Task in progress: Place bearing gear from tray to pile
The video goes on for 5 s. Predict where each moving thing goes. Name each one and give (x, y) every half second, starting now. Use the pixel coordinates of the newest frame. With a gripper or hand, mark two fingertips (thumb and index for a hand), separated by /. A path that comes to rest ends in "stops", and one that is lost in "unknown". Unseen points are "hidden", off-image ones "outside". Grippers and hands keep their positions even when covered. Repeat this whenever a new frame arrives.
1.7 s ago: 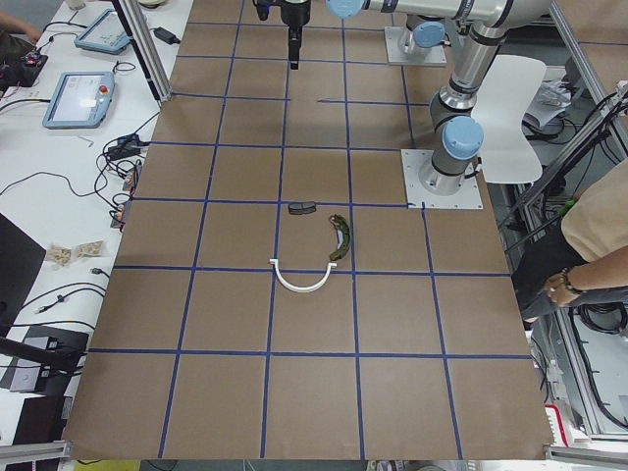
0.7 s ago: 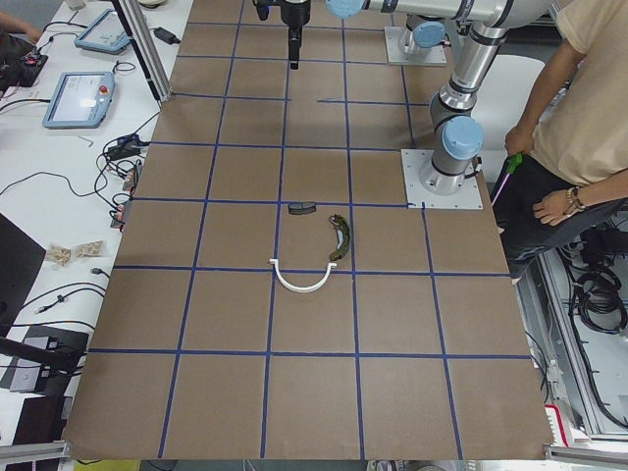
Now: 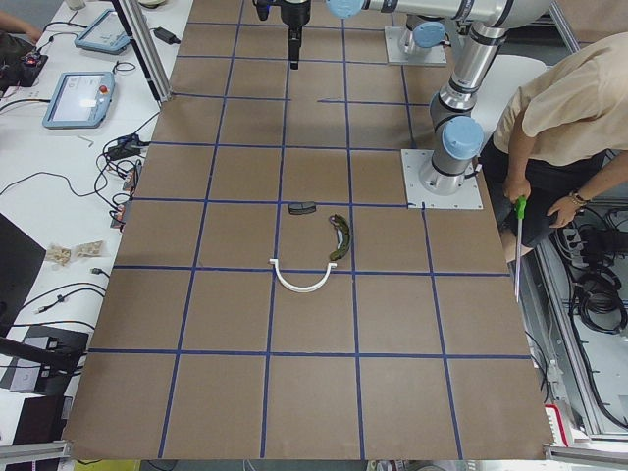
green-handled reacher tool: (518, 257) (518, 266) (518, 274) (515, 268) (511, 263) (508, 257) (509, 260) (510, 262) stops
hand on the left: (527, 195)/(518, 203) (525, 200)/(516, 206) (523, 205)/(514, 209) (519, 201)/(512, 206) (516, 197)/(509, 203) (512, 193)/(507, 200) (512, 194)/(507, 202) stops
hand on the right: (548, 213)/(551, 227) (543, 205)/(549, 218) (538, 197)/(547, 209) (528, 196)/(536, 208) (518, 195)/(525, 208) (508, 194)/(514, 207) stops

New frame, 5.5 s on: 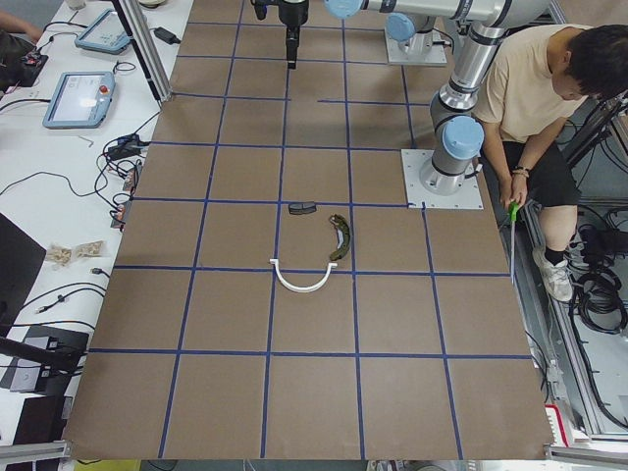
green-handled reacher tool: (512, 267) (511, 267) (515, 271) (520, 276) stops
robot's left gripper: (292, 69)/(293, 49) (292, 69)/(293, 49) (292, 69)/(294, 49) (292, 69)/(294, 49) (292, 69)/(294, 49) (291, 72)/(293, 51) (297, 65)/(297, 47) (304, 83)/(305, 68) (297, 94)/(298, 80) (293, 105)/(293, 90) (292, 108)/(293, 93)
robot's right gripper: outside (301, 5)/(298, 3) (293, 53)/(292, 50) (291, 89)/(292, 86) (290, 92)/(290, 82) (290, 48)/(287, 36) outside outside outside outside outside

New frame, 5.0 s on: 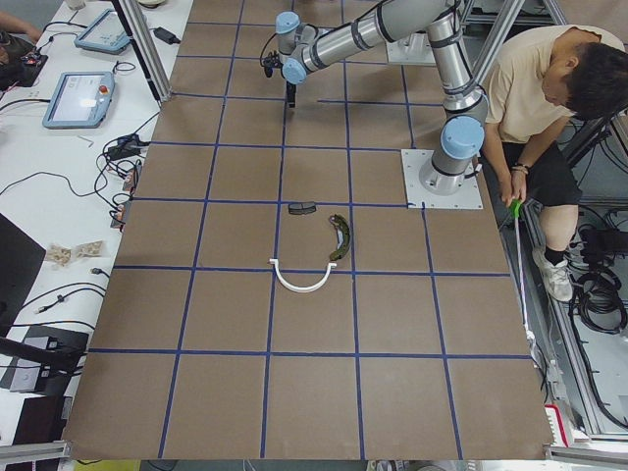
small black bearing gear: hidden hidden (281, 101) (277, 119) (271, 152) (273, 181) (281, 205) (289, 228) stops
small black bearing gear: hidden hidden hidden hidden (293, 36) (292, 50) (291, 73) (289, 94) hidden hidden hidden
robot's left gripper: (292, 108)/(293, 93) (291, 106)/(292, 98) (286, 101)/(287, 97) (273, 113)/(274, 109) (267, 152)/(268, 147) (270, 185)/(271, 180) (275, 212)/(277, 207) (289, 229)/(289, 222) (280, 224)/(283, 204) (266, 164)/(268, 144) (272, 115)/(271, 95)
robot's right gripper: outside outside outside outside (299, 22)/(300, 19) (291, 71)/(293, 68) (289, 93)/(292, 90) (284, 87)/(289, 77) (267, 39)/(271, 24) (281, 0)/outside outside

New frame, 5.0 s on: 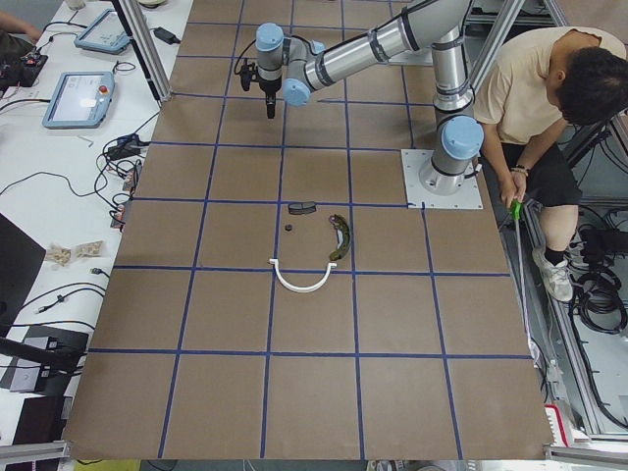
small black bearing gear: hidden hidden hidden hidden hidden hidden hidden hidden (288, 95) (281, 100) (273, 123)
hand on the left: (515, 198)/(508, 208) (515, 199)/(508, 208) (514, 200)/(508, 209) (516, 208)/(508, 217) (518, 215)/(508, 225) (518, 216)/(508, 226) (518, 217)/(507, 226) (518, 218)/(508, 227) (518, 219)/(508, 229) (517, 222)/(506, 232) (516, 224)/(505, 233)
robot's left gripper: (271, 117)/(271, 98) (281, 100)/(281, 82) (290, 100)/(290, 83) (294, 103)/(294, 87) (291, 100)/(291, 88) (287, 98)/(287, 88) (289, 101)/(289, 91) (290, 100)/(290, 91) (289, 97)/(289, 94) (282, 99)/(282, 96) (271, 124)/(272, 120)

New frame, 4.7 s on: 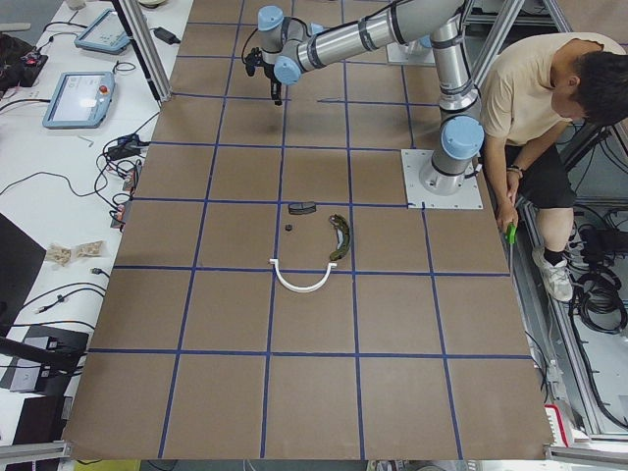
small black bearing gear: (278, 102) (271, 135) (279, 172) (290, 210) (294, 218) (297, 226) stops
robot's left gripper: (277, 106)/(278, 102) (270, 137)/(271, 133) (275, 178)/(277, 173) (289, 213)/(291, 207) (295, 224)/(296, 218) (292, 227)/(295, 214) (278, 201)/(283, 181) (273, 129)/(274, 110) (281, 83)/(280, 64) (291, 72)/(290, 52) (293, 72)/(292, 52)

